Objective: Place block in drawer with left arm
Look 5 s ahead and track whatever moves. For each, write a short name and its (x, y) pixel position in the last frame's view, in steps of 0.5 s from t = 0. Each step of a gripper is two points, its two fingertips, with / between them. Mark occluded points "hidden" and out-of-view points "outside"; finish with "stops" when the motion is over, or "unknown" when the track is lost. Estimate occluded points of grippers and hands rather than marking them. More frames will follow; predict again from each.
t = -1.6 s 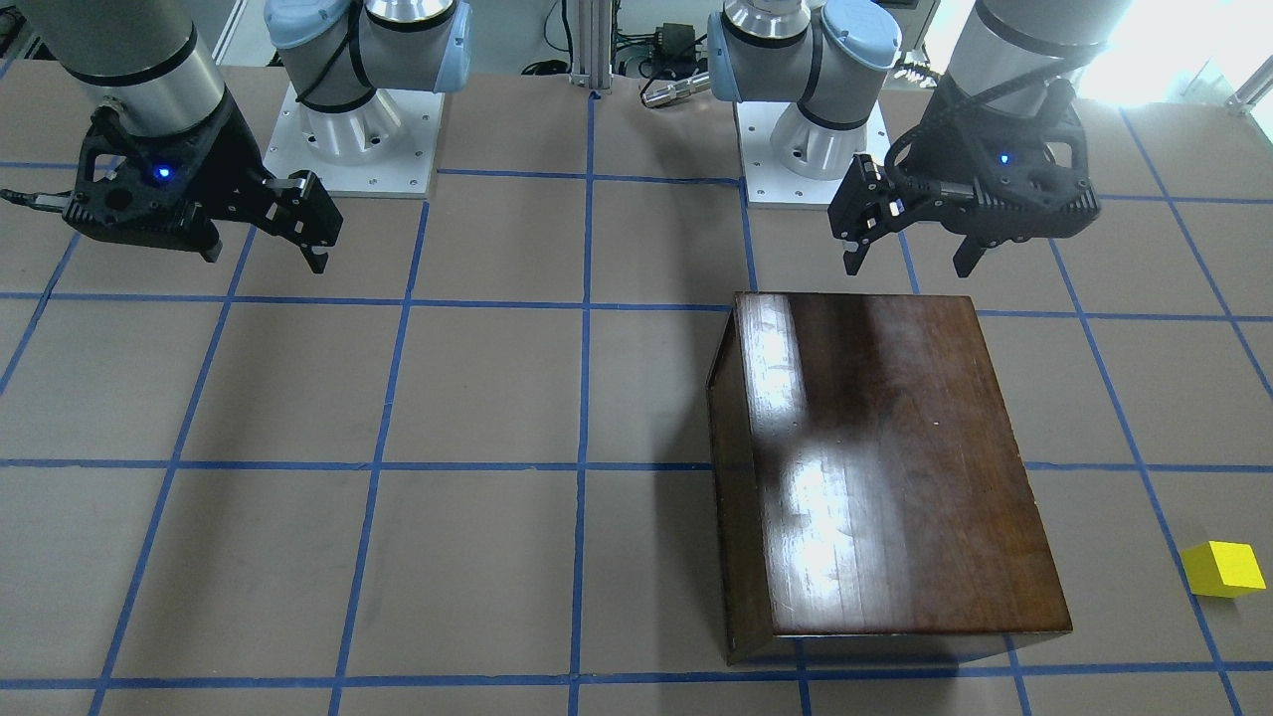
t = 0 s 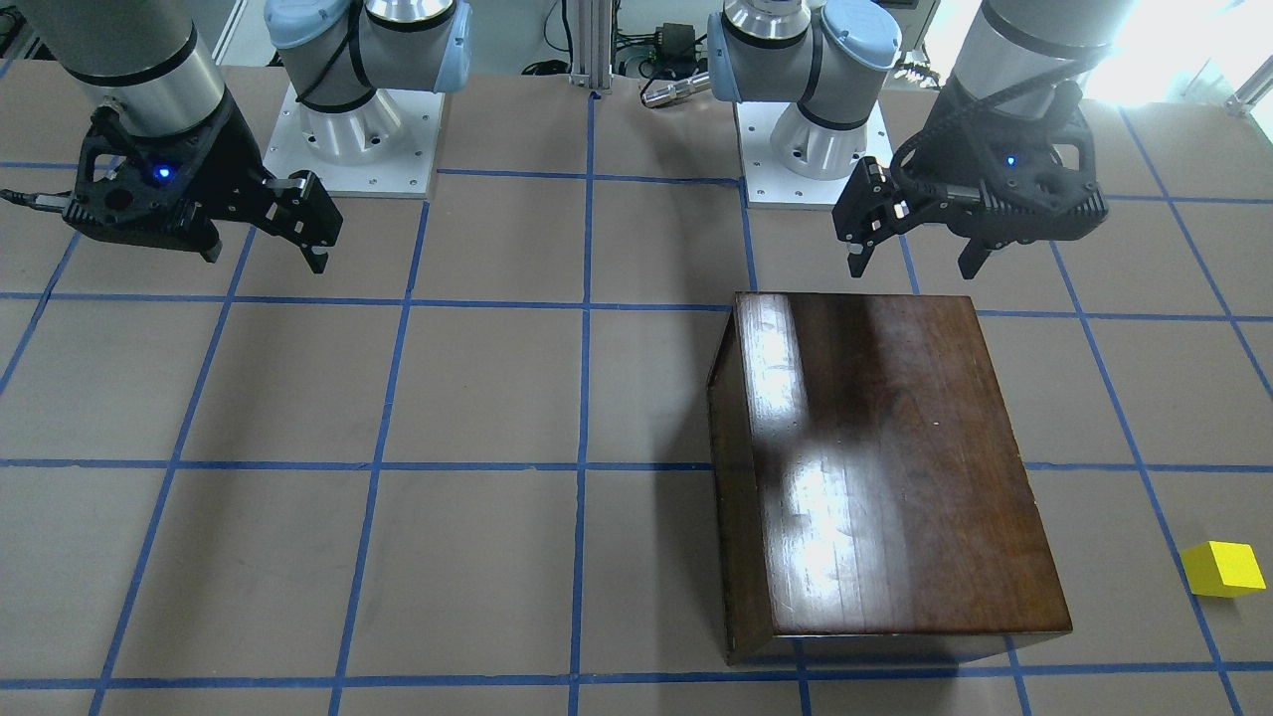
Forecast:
robot's left gripper: (956, 273)/(855, 272) (956, 279)/(855, 277) (978, 305)/(877, 305) (1079, 364)/(980, 365) (1142, 416)/(1051, 413) (1145, 456)/(1069, 445) (1107, 476)/(1043, 464) (1065, 477)/(1008, 465) (1051, 480)/(997, 469) (1046, 485)/(999, 475) (1059, 486)/(1013, 478)

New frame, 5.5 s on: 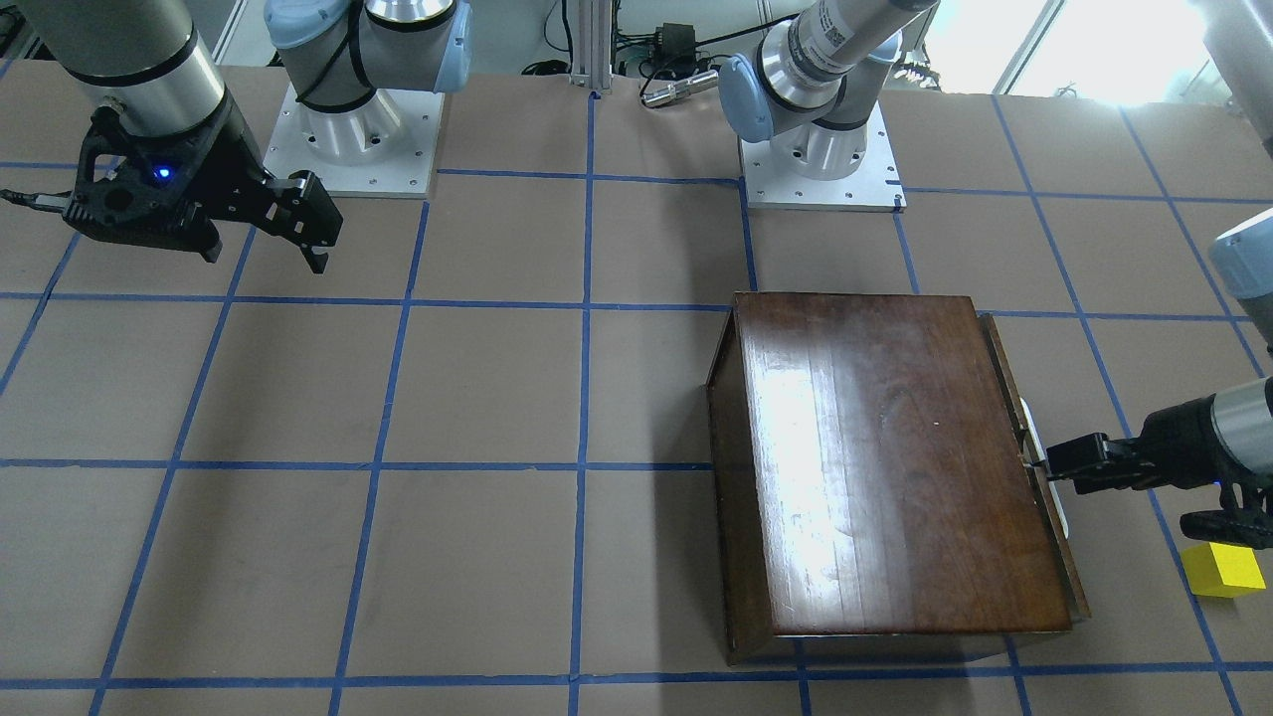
wooden drawer with metal handle: (915, 469) (928, 469) (940, 469) (953, 469) (965, 469) (969, 469) (974, 469) (980, 470) (987, 471) (994, 471) (999, 471)
robot's left gripper: (1075, 485)/(1030, 476) (1091, 483)/(1046, 475) (1110, 480)/(1063, 472) (1123, 477)/(1077, 471) (1131, 477)/(1084, 471) (1144, 477)/(1096, 471) (1137, 479)/(1090, 474) (1136, 486)/(1089, 481) (1154, 487)/(1105, 482) (1167, 485)/(1116, 480) (1177, 483)/(1126, 478)

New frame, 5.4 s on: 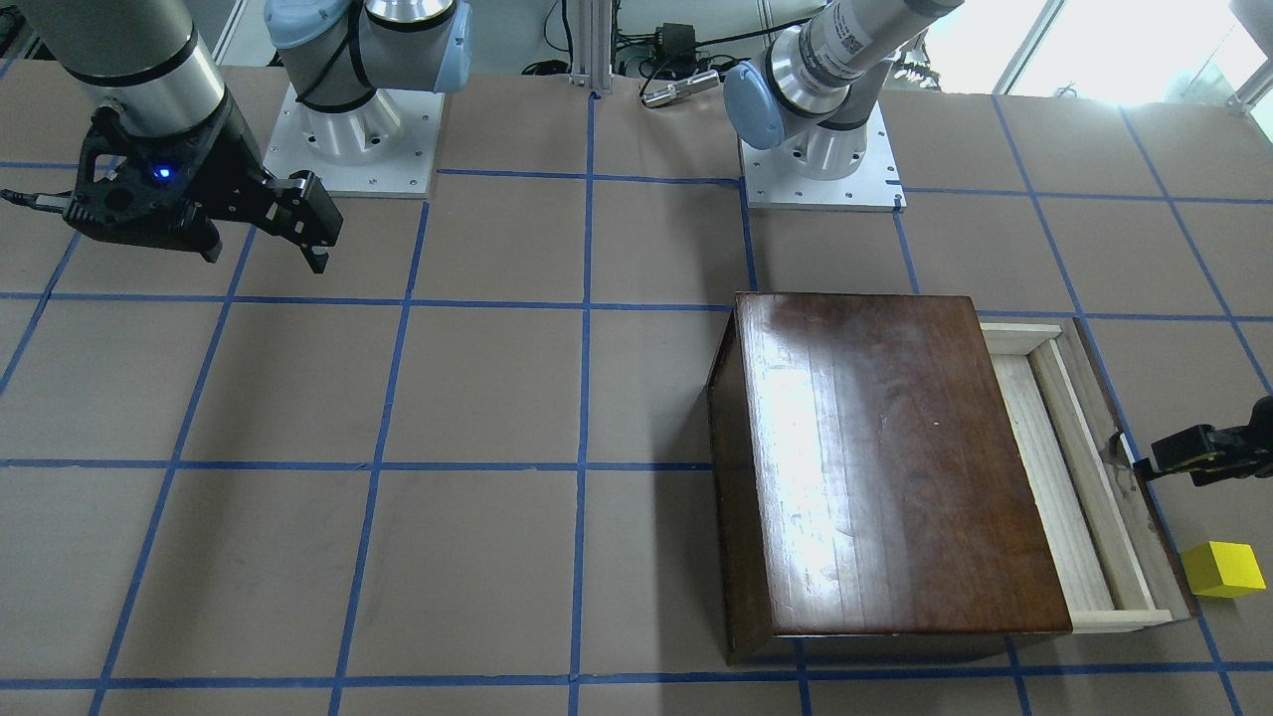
yellow block: (1223, 569) (1223, 569) (1223, 569) (1223, 569) (1223, 569) (1223, 569) (1226, 570) (1230, 570) (1243, 539) (1260, 492) (1220, 463)
robot's left gripper: (1186, 479)/(1134, 475) (1255, 491)/(1196, 489) outside/(1247, 555) outside/(1236, 588) outside/(1217, 580) (1261, 581)/(1199, 569) (1257, 580)/(1198, 568) (1253, 579)/(1210, 570) outside/(1250, 545) outside/(1250, 481) (1247, 432)/(1202, 431)

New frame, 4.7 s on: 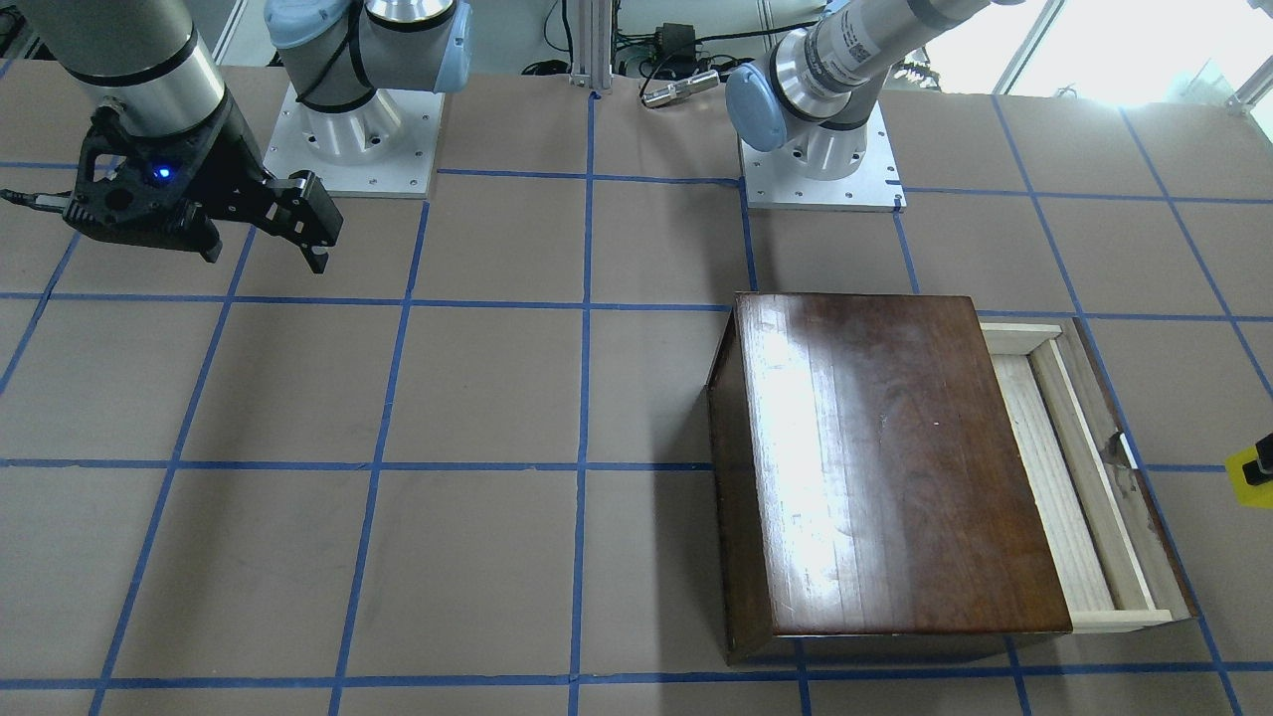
yellow block: (1265, 477) (1199, 457) (1133, 436) (1075, 421) (1059, 429) (1042, 437) stops
robot's left gripper: outside/(1238, 464) (1227, 421)/(1182, 420) (1140, 409)/(1095, 411) (1094, 421)/(1050, 422) (1071, 434)/(1029, 435) (1067, 440)/(1025, 440) (1100, 432)/(1026, 432) (1123, 383)/(1041, 381) (1114, 305)/(1024, 302) (1092, 241)/(1001, 236) (1035, 233)/(941, 233)

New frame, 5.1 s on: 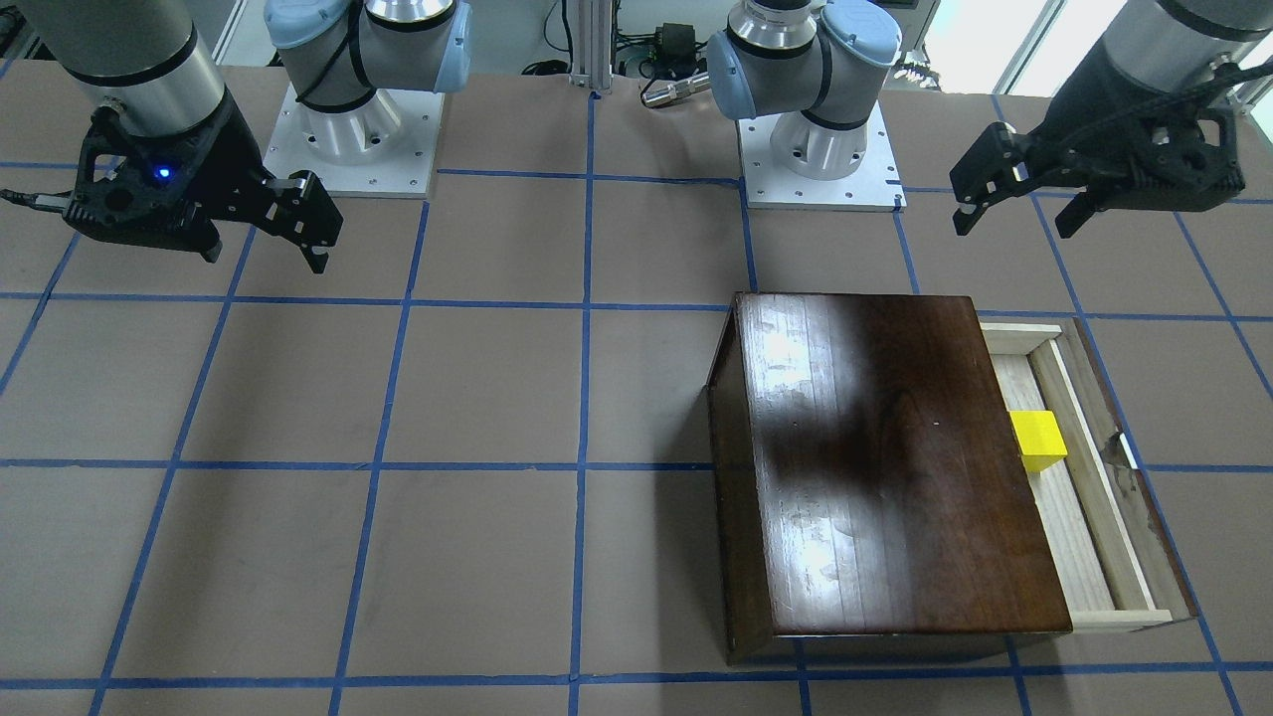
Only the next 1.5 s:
robot's left gripper: (1020, 234)/(925, 235) (934, 243)/(838, 247) (923, 251)/(826, 252) (925, 253)/(828, 253)

